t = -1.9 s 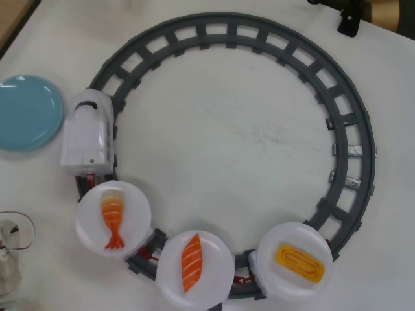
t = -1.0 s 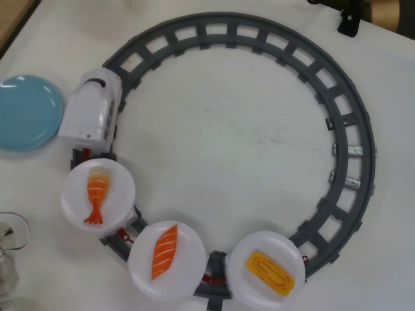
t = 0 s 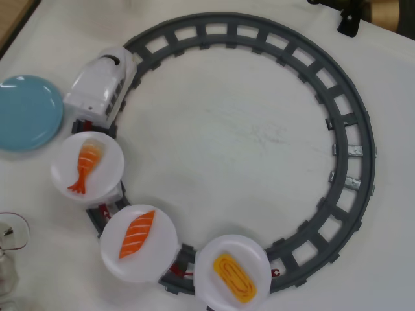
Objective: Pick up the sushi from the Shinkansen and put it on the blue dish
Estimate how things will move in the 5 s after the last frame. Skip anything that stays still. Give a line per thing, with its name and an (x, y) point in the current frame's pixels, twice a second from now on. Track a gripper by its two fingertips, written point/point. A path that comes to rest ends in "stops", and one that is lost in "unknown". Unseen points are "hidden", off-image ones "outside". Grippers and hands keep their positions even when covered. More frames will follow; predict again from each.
yellow egg sushi: (235, 278) (216, 277) (198, 275) (180, 270) (163, 262) (147, 253) (134, 242) (121, 231) (108, 220) (99, 207) (91, 193)
orange salmon sushi: (137, 235) (125, 224) (115, 211) (105, 197) (98, 183) (93, 168) (91, 154) (90, 140) (88, 126) (89, 111) (92, 98)
shrimp sushi: (87, 165) (84, 150) (83, 135) (84, 119) (86, 104) (89, 90) (96, 78) (102, 66) (109, 54) (117, 43) (127, 34)
white toy Shinkansen locomotive: (102, 87) (108, 77) (116, 67) (126, 56) (137, 48) (148, 40) (161, 35) (173, 29) (185, 23) (198, 20) (211, 18)
train car with white plate: (88, 169) (85, 154) (84, 139) (85, 124) (88, 110) (91, 97) (99, 86) (106, 74) (113, 63) (122, 53) (132, 44)
train car with white plate: (139, 244) (127, 233) (115, 221) (105, 207) (98, 194) (91, 179) (89, 165) (87, 151) (84, 137) (85, 124) (88, 110)
train car with white plate: (233, 275) (215, 274) (198, 271) (182, 267) (165, 260) (150, 251) (138, 241) (126, 230) (114, 220) (105, 208) (98, 195)
white robot gripper: (3, 280)/(0, 275) (3, 280)/(0, 275) (3, 280)/(0, 275) (3, 280)/(0, 275) (3, 280)/(0, 275) (1, 277)/(0, 269) (5, 251)/(5, 236) (9, 224)/(11, 204) (13, 198)/(16, 172) (55, 206)/(62, 176) (79, 200)/(89, 170)

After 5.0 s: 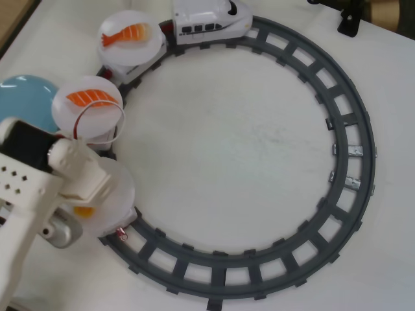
yellow egg sushi: (91, 193) (88, 177) (82, 151) (78, 130) hidden hidden hidden hidden (9, 105) (13, 105) (17, 105)
orange salmon sushi: (92, 98) (97, 85) (104, 73) (111, 62) (120, 52) (129, 42) (139, 33) (150, 25) (162, 19) (174, 15) (187, 11)
shrimp sushi: (127, 34) (139, 26) (151, 19) (164, 13) (177, 9) (191, 5) (204, 2) (219, 1) (234, 2) (248, 5) (262, 7)
white toy Shinkansen locomotive: (211, 18) (226, 18) (238, 19) (251, 20) (263, 24) (276, 28) (287, 33) (299, 39) (310, 47) (319, 56) (329, 66)
train car with white plate: (132, 44) (143, 36) (155, 29) (168, 23) (180, 19) (193, 14) (206, 12) (220, 11) (234, 12) (247, 14) (260, 17)
train car with white plate: (88, 110) (92, 98) (99, 85) (106, 73) (115, 63) (124, 52) (134, 43) (145, 35) (157, 29) (169, 24) (182, 18)
train car with white plate: (98, 195) (92, 181) (88, 167) (85, 153) (85, 138) (86, 123) (89, 109) (93, 95) (100, 83) (108, 72) (116, 61)
white robot gripper: (79, 200)/(89, 170) (80, 193)/(91, 167) (77, 163)/(86, 142) (74, 139)/(82, 122) outside outside outside (5, 121)/(5, 102) (10, 116)/(10, 96) (8, 116)/(6, 92) (7, 116)/(2, 89)

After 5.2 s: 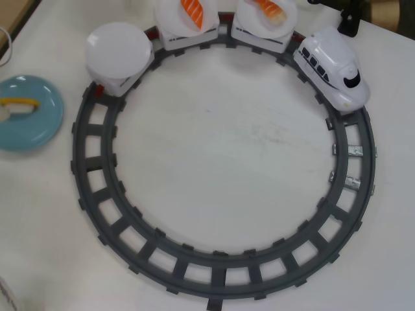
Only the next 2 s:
orange salmon sushi: (192, 9) (205, 7) (219, 8) (233, 8) (244, 8)
shrimp sushi: (268, 8) (280, 13) (293, 19) (306, 26) (316, 32)
white toy Shinkansen locomotive: (333, 69) (340, 80) (346, 92) (352, 105) (357, 116)
train car with white plate: (266, 18) (278, 22) (290, 29) (303, 36) (313, 41)
train car with white plate: (187, 16) (200, 14) (214, 13) (228, 13) (239, 13)
train car with white plate: (119, 56) (130, 47) (141, 39) (152, 32) (161, 26)

